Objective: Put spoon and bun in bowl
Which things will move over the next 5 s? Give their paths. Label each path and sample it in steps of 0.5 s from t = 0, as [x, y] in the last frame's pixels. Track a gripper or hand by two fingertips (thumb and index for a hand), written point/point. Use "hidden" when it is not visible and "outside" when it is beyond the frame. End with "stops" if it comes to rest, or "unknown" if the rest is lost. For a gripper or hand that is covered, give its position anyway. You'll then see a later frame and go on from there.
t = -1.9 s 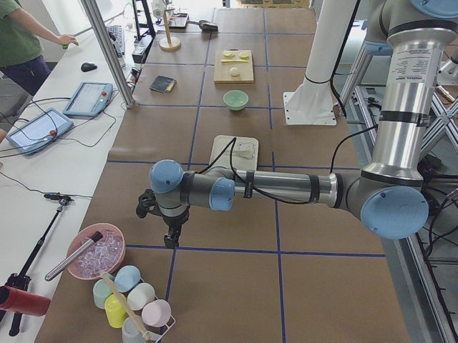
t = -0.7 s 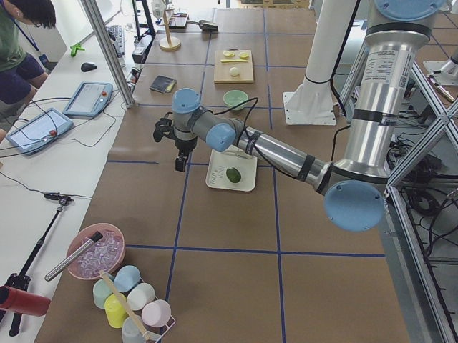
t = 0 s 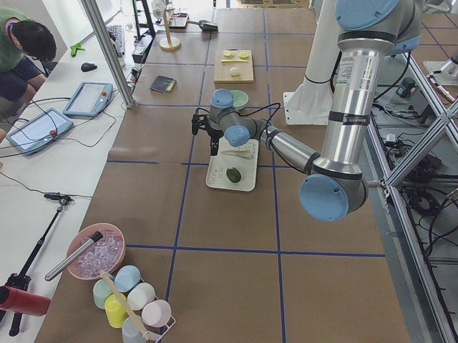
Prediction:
white spoon: [238, 153] [238, 153] [238, 153] [238, 153] [238, 153] [238, 153] [236, 146] [230, 125] [223, 106] [222, 102] [221, 98]
human hand on the left: outside outside outside outside outside outside outside outside [34, 90]/[38, 93] [49, 72]/[53, 76] [62, 56]/[66, 61]
human hand on the right: outside outside outside outside outside outside outside outside [48, 59]/[54, 62] [54, 61]/[55, 66] [59, 63]/[56, 69]
robot's left gripper: [213, 155]/[214, 139] [225, 156]/[225, 142] [230, 156]/[230, 145] [231, 155]/[231, 149] [232, 156]/[232, 149] [232, 154]/[233, 151] [231, 149]/[231, 147] [225, 126]/[225, 123] [219, 108]/[218, 106] [216, 102]/[215, 99] [215, 100]/[214, 97]
robot's right gripper: [215, 6]/[215, 2] [211, 13]/[213, 10] [211, 19]/[213, 16] [211, 21]/[213, 18] [211, 21]/[213, 18] [211, 21]/[213, 18] [210, 23]/[212, 20] [212, 42]/[214, 37] [219, 57]/[221, 51] [227, 71]/[228, 64] [232, 74]/[233, 67]

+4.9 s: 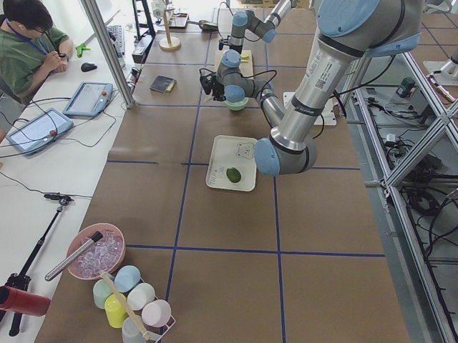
white spoon: [220, 98] [224, 99] [227, 100] [229, 100] stops
robot's left gripper: [215, 100]/[214, 97] [216, 100]/[215, 98] [223, 100]/[222, 97] [225, 100]/[224, 97] [228, 100]/[223, 90] [224, 98]/[220, 83] [213, 113]/[212, 98] [195, 126]/[198, 111] [174, 144]/[182, 128] [158, 177]/[169, 160] [169, 216]/[182, 196]
robot's right gripper: [232, 74]/[233, 66] [235, 74]/[236, 67] [236, 72]/[237, 68] [236, 72]/[237, 70] [234, 69]/[234, 68] [230, 70]/[231, 70] [230, 84]/[230, 84] [234, 91]/[234, 90] [235, 92]/[236, 86] [236, 80]/[236, 73] [223, 50]/[222, 42]

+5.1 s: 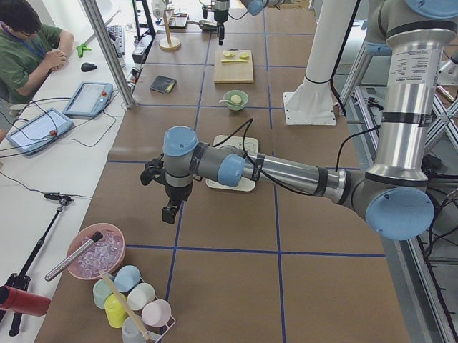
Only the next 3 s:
robot's left gripper: [172, 221]/[184, 200] [188, 239]/[198, 216] [191, 242]/[200, 218] [196, 247]/[205, 222] [200, 251]/[208, 226] stops
robot's right gripper: [221, 45]/[220, 37] [217, 19]/[215, 13] [221, 6]/[219, 1] stops

